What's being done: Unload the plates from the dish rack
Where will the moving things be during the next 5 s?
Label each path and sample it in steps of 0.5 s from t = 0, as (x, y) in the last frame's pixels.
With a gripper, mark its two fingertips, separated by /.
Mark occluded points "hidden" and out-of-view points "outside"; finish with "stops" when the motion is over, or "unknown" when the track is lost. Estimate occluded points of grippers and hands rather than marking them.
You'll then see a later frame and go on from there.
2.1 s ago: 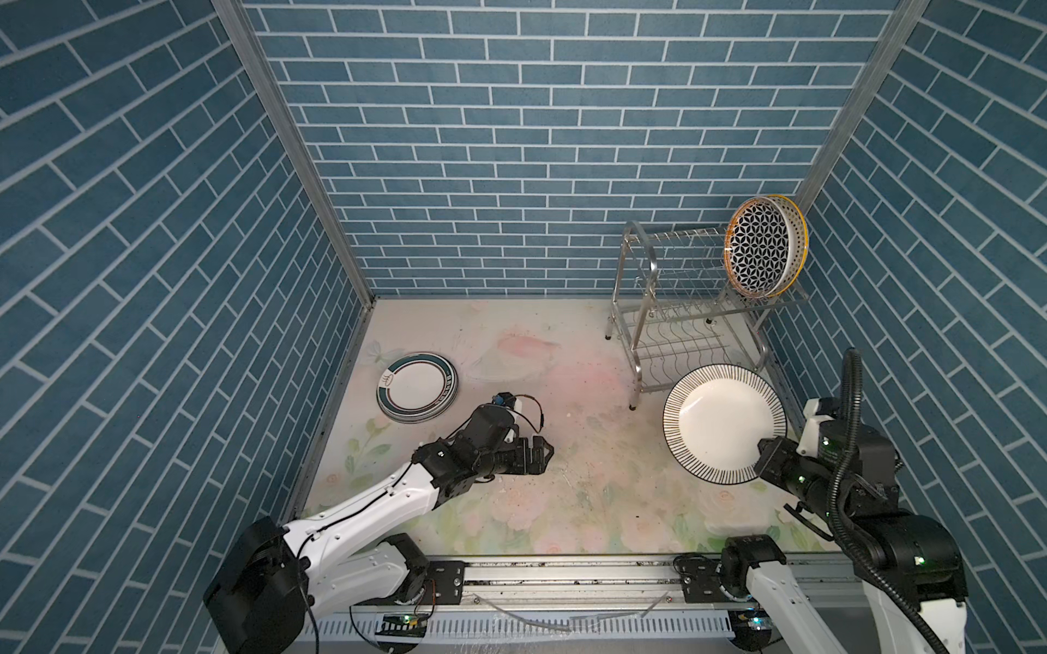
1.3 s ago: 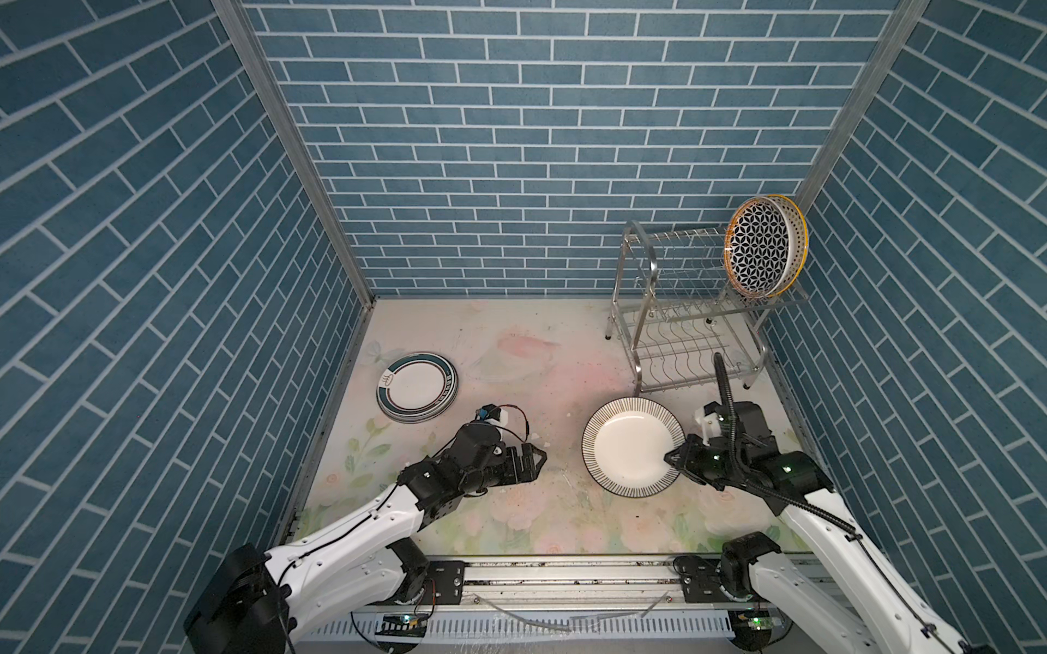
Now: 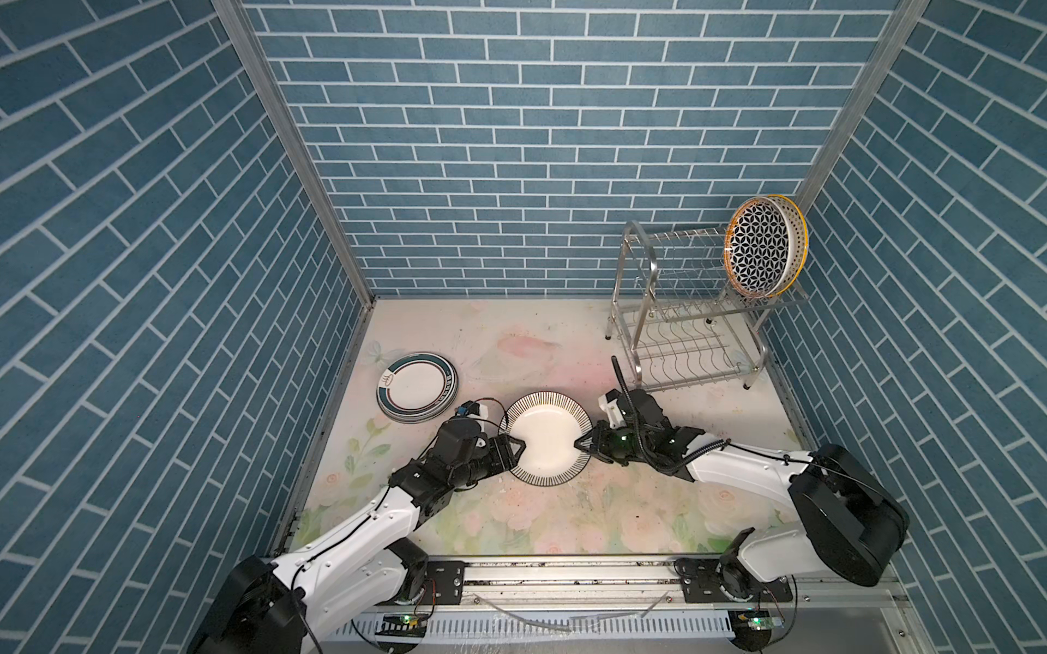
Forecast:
white plate with striped rim: (546, 438) (540, 438) (532, 435) (515, 439) (494, 450) (477, 447) (465, 441) stops
left gripper: (527, 443)/(522, 451) (515, 450)/(512, 453) (505, 446)/(502, 450) (487, 450)/(484, 453) (468, 466)/(464, 470) (454, 468)/(451, 471) (445, 466)/(442, 469) (445, 473)/(442, 476) (448, 461)/(442, 474) (447, 450)/(440, 471) (439, 439)/(435, 460)
right gripper: (574, 441)/(576, 446) (566, 441)/(568, 446) (560, 440)/(561, 445) (545, 432)/(551, 437) (554, 421)/(559, 427) (570, 419)/(575, 425) (578, 423)/(582, 430) (578, 423)/(582, 430) (581, 425)/(586, 432) (592, 429)/(597, 436) (642, 412)/(652, 435)

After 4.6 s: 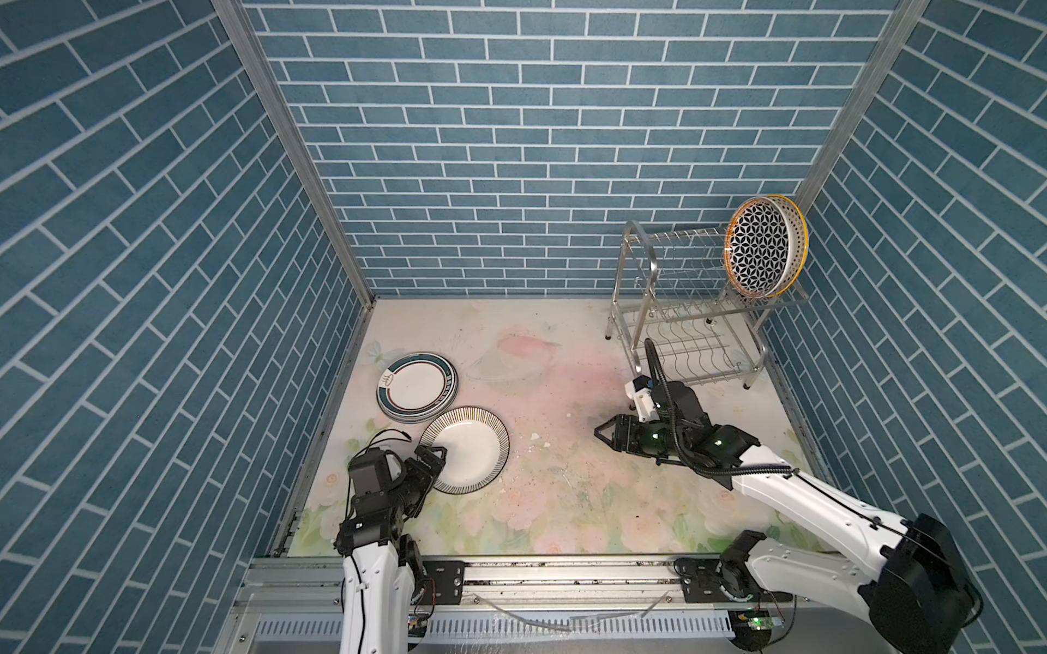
left gripper: (447, 448)/(440, 471) (437, 437)/(434, 458) (420, 375)/(418, 402) (453, 338)/(452, 366) (513, 338)/(512, 361) (523, 341)/(523, 366) (524, 351)/(524, 375) (527, 353)/(526, 376) (529, 356)/(527, 379) stops
right gripper: (594, 430)/(599, 437) (654, 407)/(666, 435) (748, 356)/(746, 396) (789, 276)/(776, 317) (750, 232)/(751, 268) (742, 240)/(751, 265) (743, 242)/(754, 265) (743, 244)/(755, 265) (743, 247)/(757, 265) (744, 257)/(759, 268) (745, 266)/(756, 272)

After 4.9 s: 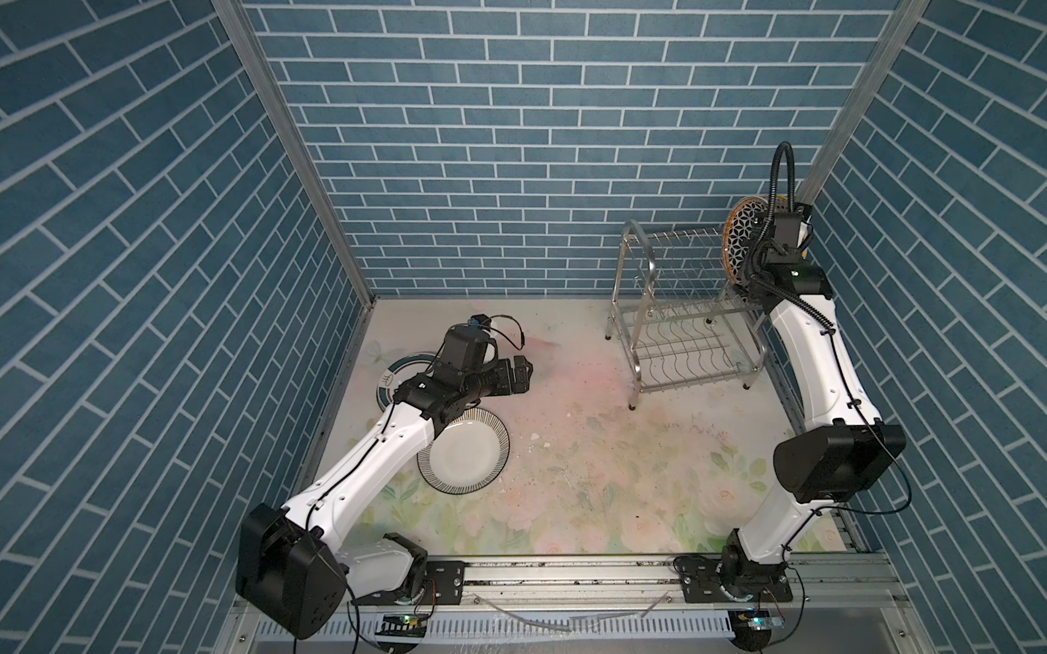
black patterned plate with orange rim: (754, 247) (751, 245) (751, 245) (754, 237) (751, 236) (762, 226) (801, 234) (791, 351) (710, 423) (642, 422) (590, 415)
left gripper: (532, 363)/(528, 384) (535, 365)/(530, 384) (537, 365)/(532, 384) (537, 365)/(532, 384) (536, 365)/(532, 384) (533, 365)/(530, 385) (530, 378)/(525, 396) (525, 412)/(520, 425) (520, 435)/(515, 446) (523, 435)/(518, 446) (530, 428)/(525, 440)
right gripper: (744, 265)/(757, 271) (746, 270)/(753, 273) (746, 270)/(751, 273) (751, 265)/(756, 268) (752, 261)/(757, 264) (766, 256)/(771, 259) (820, 273)/(824, 278) (817, 388)/(818, 394) (748, 440)/(749, 446) (677, 432)/(678, 437) (621, 422)/(622, 427)

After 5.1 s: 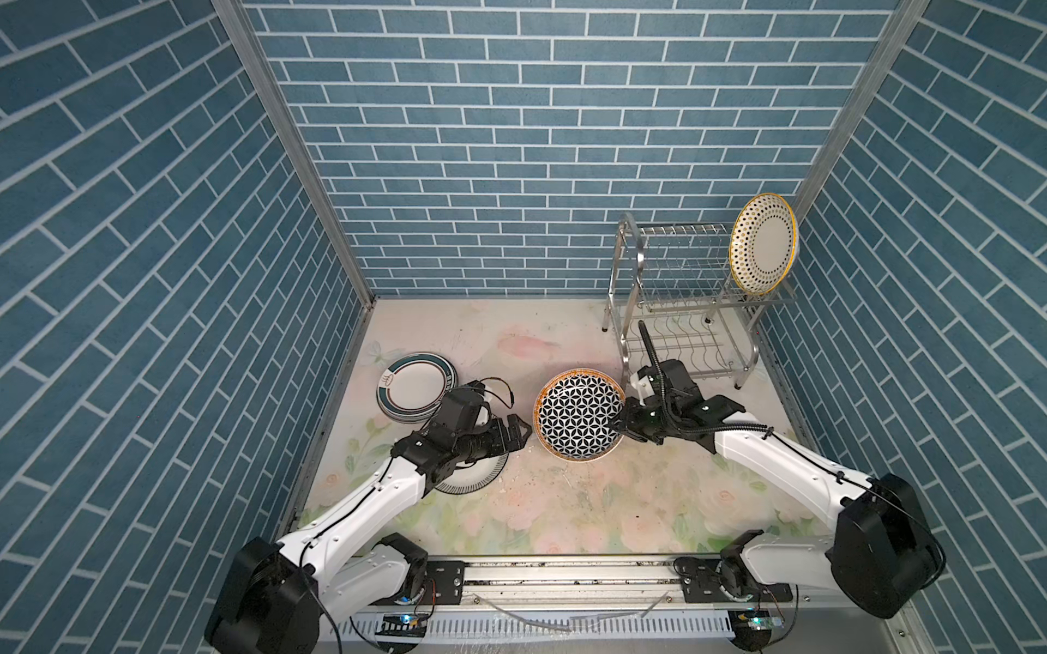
black patterned plate with orange rim: (581, 414) (556, 404) (550, 406) (544, 409) (532, 411) (513, 411) (494, 412) (473, 411) (470, 427) (469, 437) (469, 441)
left gripper: (532, 427)/(527, 438) (533, 422)/(528, 433) (525, 419)/(521, 428) (517, 417)/(513, 423) (504, 416)/(501, 421) (484, 418)/(481, 423) (464, 421)/(462, 425) (443, 425)/(442, 430) (442, 443)/(440, 448) (443, 453)/(441, 457) (443, 458)/(442, 461)
right gripper: (610, 420)/(612, 425) (584, 412)/(586, 417) (578, 414)/(579, 419) (571, 416)/(573, 421) (567, 415)/(569, 420) (565, 409)/(569, 415) (564, 404)/(568, 410) (572, 392)/(577, 399) (582, 392)/(587, 399) stops

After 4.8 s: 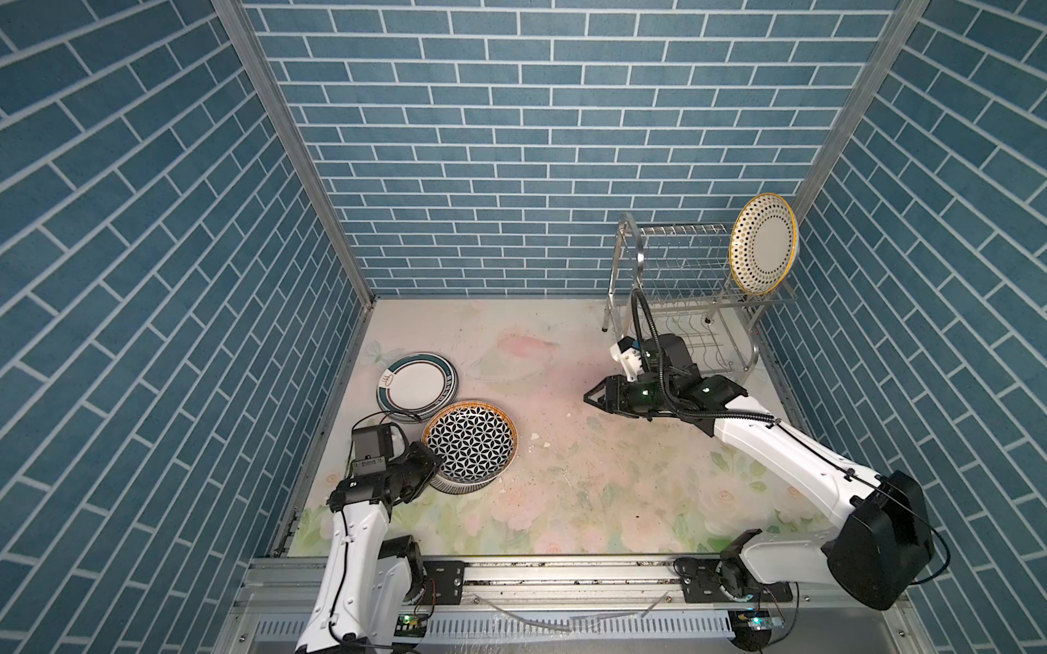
left gripper: (443, 458)/(442, 461) (443, 458)/(442, 461) (442, 458)/(440, 461) (441, 460)/(439, 463) (442, 459)/(438, 465) (448, 438)/(440, 463) (447, 438)/(439, 463) (439, 436)/(432, 459) (443, 427)/(437, 449) (478, 392)/(473, 414) (550, 358)/(545, 384)
right gripper: (582, 396)/(587, 402) (582, 396)/(587, 402) (582, 396)/(587, 402) (582, 396)/(587, 402) (581, 397)/(586, 403) (581, 397)/(586, 404) (583, 397)/(588, 404) (587, 395)/(592, 401) (594, 397)/(599, 404) (623, 378)/(635, 394) (717, 327)/(715, 358)

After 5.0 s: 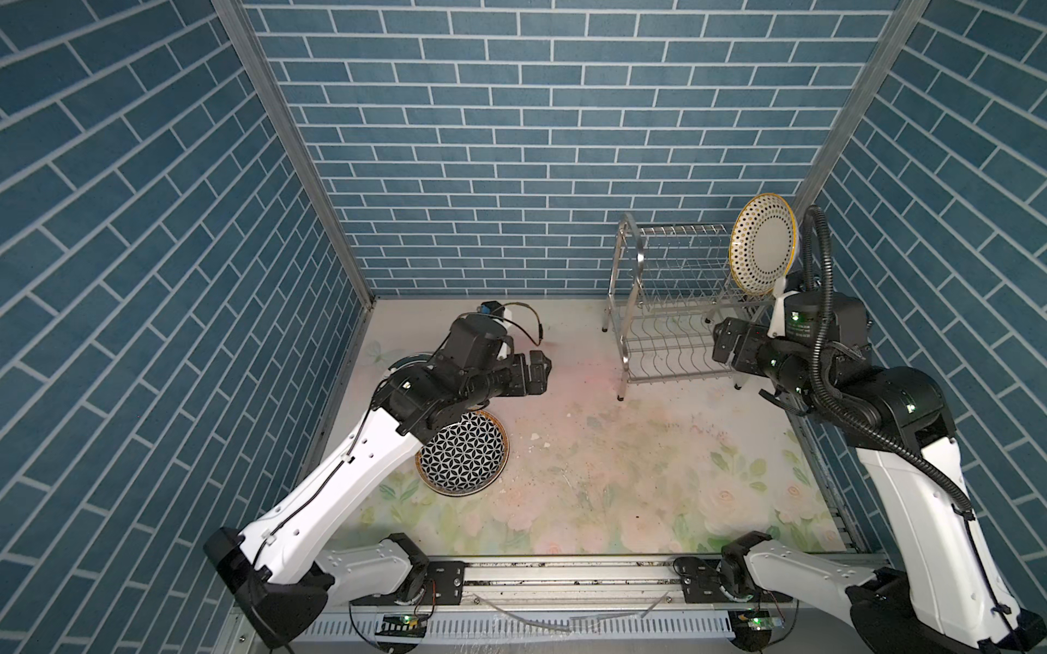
left gripper: (550, 358)/(545, 384) (580, 358)/(572, 388) (584, 370)/(575, 400) (576, 382)/(566, 412) (568, 389)/(558, 420) (561, 399)/(552, 429) (559, 406)/(550, 436) stops
right gripper: (717, 327)/(715, 358) (752, 282)/(739, 316) (753, 272)/(742, 302) (747, 272)/(743, 298) (749, 267)/(752, 289) (750, 261)/(758, 280) (751, 255)/(761, 273) (752, 253)/(762, 267) (755, 253)/(761, 260) (759, 253)/(764, 258) (766, 252)/(771, 257)

